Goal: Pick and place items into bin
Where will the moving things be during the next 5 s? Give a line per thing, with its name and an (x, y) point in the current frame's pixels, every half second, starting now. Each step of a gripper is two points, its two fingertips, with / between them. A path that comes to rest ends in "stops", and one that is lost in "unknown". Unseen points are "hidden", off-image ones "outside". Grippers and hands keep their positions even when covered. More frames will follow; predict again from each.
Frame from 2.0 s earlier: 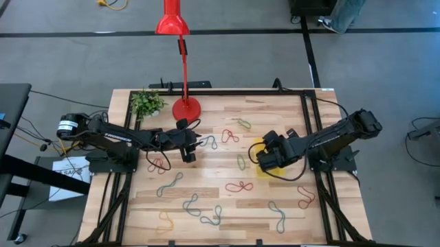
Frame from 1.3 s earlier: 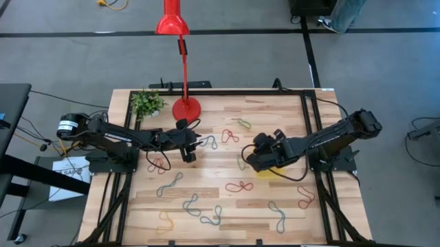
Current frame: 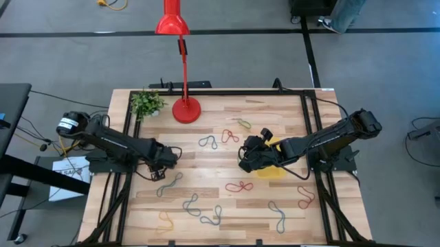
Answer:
robot's left gripper: (155, 161)/(156, 166) (169, 196)/(168, 201) (169, 211)/(167, 217) (171, 218)/(168, 224) (171, 217)/(169, 221) (174, 214)/(174, 214) (187, 160)/(187, 160) (196, 138)/(196, 138) (199, 141)/(199, 141) (200, 142)/(200, 142) (200, 144)/(200, 145)
robot's right gripper: (241, 147)/(245, 142) (242, 147)/(244, 142) (242, 147)/(244, 141) (242, 147)/(244, 141) (242, 147)/(244, 141) (239, 146)/(241, 141) (234, 139)/(236, 133) (216, 151)/(218, 145) (204, 145)/(206, 139) (201, 144)/(202, 139) (203, 142)/(203, 142)

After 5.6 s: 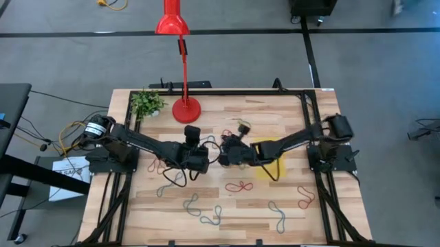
robot's left gripper: (197, 136)/(197, 140) (183, 124)/(183, 128) (184, 128)/(185, 133) (183, 131)/(184, 135) (185, 131)/(186, 135) (185, 131)/(186, 135) (186, 134)/(186, 138) (164, 123)/(165, 128) (168, 135)/(168, 140) (186, 136)/(187, 140) (195, 132)/(196, 137)
robot's right gripper: (222, 136)/(222, 136) (261, 148)/(262, 148) (277, 145)/(277, 145) (275, 145)/(275, 145) (284, 143)/(284, 142) (270, 142)/(272, 141) (264, 145)/(268, 143) (265, 139)/(268, 134) (260, 163)/(261, 158) (250, 162)/(251, 157) (247, 162)/(248, 158)

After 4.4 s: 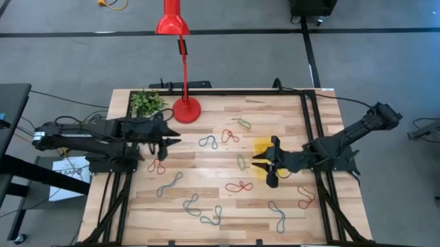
red rubber band: (157, 166) (157, 166) (157, 166) (157, 166) hidden hidden hidden hidden hidden (217, 142) (219, 143)
robot's left gripper: (181, 135)/(182, 140) (196, 133)/(197, 138) (182, 136)/(184, 141) (164, 148)/(167, 152) (157, 155)/(159, 157) (151, 158)/(154, 160) (153, 161)/(154, 161) (175, 152)/(175, 152) (207, 135)/(207, 135) (220, 140)/(220, 140) (223, 142)/(223, 142)
robot's right gripper: (252, 164)/(252, 159) (246, 162)/(248, 158) (258, 156)/(259, 151) (257, 147)/(259, 143) (259, 139)/(261, 135) (258, 129)/(260, 126) (258, 122)/(261, 119) (258, 122)/(261, 119) (253, 127)/(255, 123) (238, 142)/(239, 139) (229, 143)/(231, 139)

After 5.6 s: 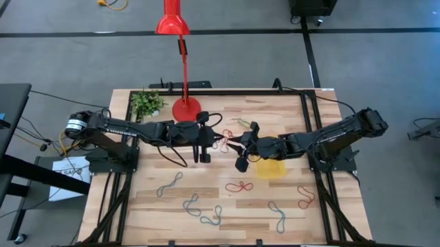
red rubber band: (222, 144) (223, 144) (224, 145) (232, 148) (243, 152) hidden hidden hidden hidden hidden hidden
robot's left gripper: (223, 136)/(223, 136) (225, 139)/(225, 139) (224, 139)/(224, 140) (222, 140)/(222, 142) (218, 142)/(218, 145) (217, 137)/(217, 139) stops
robot's right gripper: (227, 143)/(228, 140) (227, 141)/(228, 137) (227, 143)/(227, 143) (229, 141)/(229, 141) (258, 131)/(258, 130) (263, 131)/(263, 131) (268, 153)/(268, 153) (272, 151)/(272, 151) (269, 152)/(269, 152) stops

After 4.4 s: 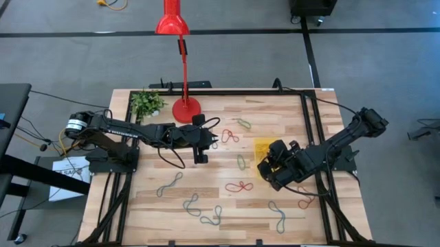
robot's left gripper: (217, 137)/(217, 139) (217, 137)/(217, 139) (217, 137)/(217, 139) (215, 132)/(215, 135) (177, 109)/(178, 112) (164, 112)/(165, 115) (170, 120)/(171, 122) (169, 119)/(170, 121) (175, 140)/(175, 143) (176, 136)/(176, 139) (176, 136)/(176, 139)
robot's right gripper: (267, 153)/(269, 152) (268, 157)/(269, 156) (257, 148)/(258, 147) (241, 134)/(243, 132) (238, 131)/(239, 130) (226, 132)/(228, 130) (228, 132)/(231, 129) stops

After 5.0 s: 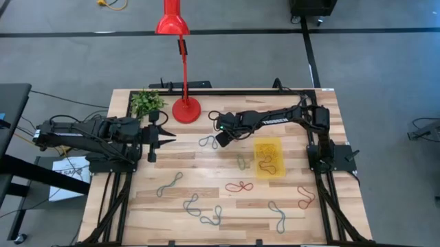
red rubber band: (230, 136) hidden hidden hidden hidden hidden (265, 163) hidden hidden (265, 163) (265, 163)
robot's right gripper: (228, 135)/(232, 132) (228, 134)/(232, 132) (228, 137)/(231, 135) (235, 144)/(235, 144) (265, 150)/(266, 150) (272, 151)/(272, 151) (269, 152)/(272, 150) (238, 170)/(239, 166) (247, 190)/(248, 186) (242, 186)/(243, 183) (243, 190)/(245, 187)

